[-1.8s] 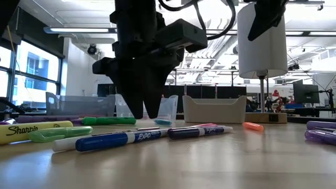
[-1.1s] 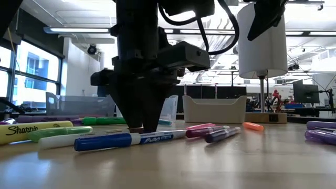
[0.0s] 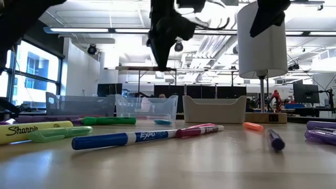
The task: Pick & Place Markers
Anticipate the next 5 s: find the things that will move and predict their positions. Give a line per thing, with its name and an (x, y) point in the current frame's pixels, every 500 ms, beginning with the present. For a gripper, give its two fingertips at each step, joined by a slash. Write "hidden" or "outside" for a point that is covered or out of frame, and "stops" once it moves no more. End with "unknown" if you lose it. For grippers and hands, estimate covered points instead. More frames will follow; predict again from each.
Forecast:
brown Expo marker: (146, 69) (148, 95) (149, 116) stops
dark purple Expo marker: (276, 140) (282, 140) (285, 141) (275, 140) (265, 139) (261, 138) (257, 138) (248, 129) (212, 81) (159, 52) (145, 89)
robot's left gripper: (161, 73)/(161, 73) (162, 85)/(162, 85) (161, 92)/(160, 92) (167, 77)/(168, 76) (161, 81)/(161, 81) (107, 66)/(107, 66) (69, 67)/(69, 67) (59, 69)/(59, 69) (71, 67)/(71, 66) (83, 68)/(83, 63) (78, 77)/(80, 73)
robot's right gripper: (251, 35)/(251, 37) (245, 34)/(248, 37) (239, 30)/(242, 33) (245, 34)/(247, 36) (269, 74)/(269, 75) (262, 82)/(261, 82) (274, 124)/(259, 122) (260, 154)/(257, 153) (203, 71)/(202, 72) (151, 45)/(151, 45) (147, 89)/(147, 88)

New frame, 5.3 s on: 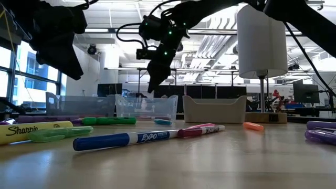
black Expo marker: hidden hidden hidden hidden hidden hidden hidden (298, 108) (228, 86) (158, 64) (151, 97)
robot's left gripper: (79, 78)/(82, 75) (73, 81)/(75, 77) (73, 80)/(74, 75) (71, 81)/(72, 75) (75, 79)/(77, 74) (78, 77)/(80, 71) (81, 76)/(83, 70) (87, 72)/(90, 65) stops
robot's right gripper: (148, 91)/(148, 90) (157, 82)/(157, 82) (171, 43)/(171, 43) (222, 48)/(222, 48) (310, 69)/(311, 70) outside outside (301, 103)/(302, 103) (208, 28)/(209, 29) (149, 54)/(149, 54) (155, 88)/(156, 86)

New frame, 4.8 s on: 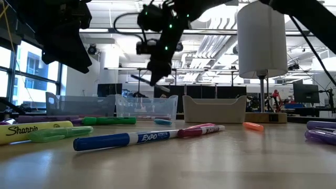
black Expo marker: (150, 83) (152, 118) stops
purple highlighter: (326, 126) (326, 126) (326, 126) (326, 126) (326, 126) (326, 126) (322, 126) (281, 81) (212, 59) hidden hidden
robot's left gripper: (88, 71)/(91, 65) (88, 71)/(91, 65) (88, 71)/(91, 65) (88, 71)/(91, 65) (87, 71)/(90, 65) (86, 72)/(88, 65) (86, 72)/(88, 65) (88, 71)/(90, 65) (95, 65)/(98, 58) (106, 72)/(110, 65) (98, 76)/(102, 70)
robot's right gripper: (151, 85)/(151, 84) (157, 79)/(158, 77) (189, 59)/(191, 60) (262, 61)/(266, 63) outside outside outside (294, 89)/(296, 89) (201, 50)/(201, 50) (215, 99)/(215, 98) (215, 86)/(216, 84)

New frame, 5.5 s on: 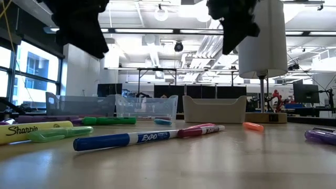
pink highlighter: (200, 127) (200, 127) (200, 127) (200, 127) (198, 127) (191, 128) (184, 102) (124, 64) (83, 89) (84, 112) (84, 117)
magenta Expo marker: (201, 131) (201, 131) (200, 131) (200, 131) (205, 131) (218, 133) (231, 134) (228, 134) (215, 132) (211, 131) (205, 131)
robot's left gripper: (104, 58)/(108, 53) (133, 50)/(137, 46) (193, 81)/(200, 78) (205, 112)/(212, 111) (200, 132)/(206, 133) (186, 136)/(190, 136) (186, 105)/(188, 105) (124, 66)/(125, 66) (87, 90)/(87, 90) (83, 97)/(84, 97) (82, 84)/(83, 82)
robot's right gripper: (225, 55)/(225, 55) (287, 75)/(287, 75) (333, 46)/(333, 46) outside outside outside (314, 40)/(314, 40) (273, 38)/(273, 38) (248, 49)/(248, 49) (247, 62)/(247, 62) (237, 55)/(237, 55)

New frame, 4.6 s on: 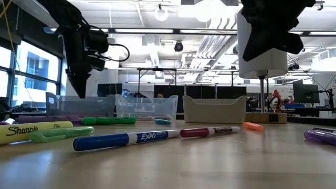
red Expo marker: hidden hidden hidden hidden hidden hidden hidden hidden (273, 75) (164, 39) (156, 78)
robot's left gripper: (82, 97)/(84, 97) (84, 77)/(85, 75) (89, 57)/(89, 57) (98, 65)/(98, 65) (101, 71)/(101, 71) (102, 70)/(102, 70) (102, 70)/(102, 70) (105, 68)/(105, 68) (107, 68)/(107, 68) (102, 72)/(102, 72) (85, 79)/(85, 79)
robot's right gripper: (245, 60)/(245, 60) (232, 53)/(232, 53) (227, 55)/(227, 55) (333, 94)/(334, 94) outside outside outside outside (265, 76)/(266, 76) (162, 41)/(162, 41) (147, 91)/(148, 91)

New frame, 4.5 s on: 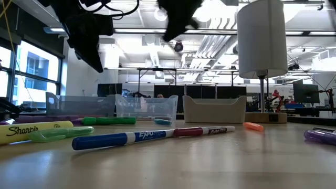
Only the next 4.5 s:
red Expo marker: (164, 39) (156, 78) (149, 117) (146, 118) stops
dark green highlighter: (109, 121) (109, 121) (109, 121) (109, 121) (108, 121) (104, 121) (102, 121) stops
robot's left gripper: (102, 72)/(102, 72) (85, 79)/(85, 79) (84, 79)/(84, 79) (103, 88)/(104, 86) (125, 106)/(127, 106) (127, 123)/(128, 125) (138, 110)/(141, 112) (124, 100)/(128, 101) (119, 111)/(124, 112) (109, 123)/(114, 124)
robot's right gripper: (162, 41)/(162, 41) (147, 91)/(148, 91) (159, 79)/(162, 78) (198, 65)/(199, 65) (262, 61)/(262, 61) (282, 63)/(282, 63) (281, 62)/(281, 62) (281, 62)/(281, 62) (278, 62)/(278, 62) (278, 62)/(278, 62)

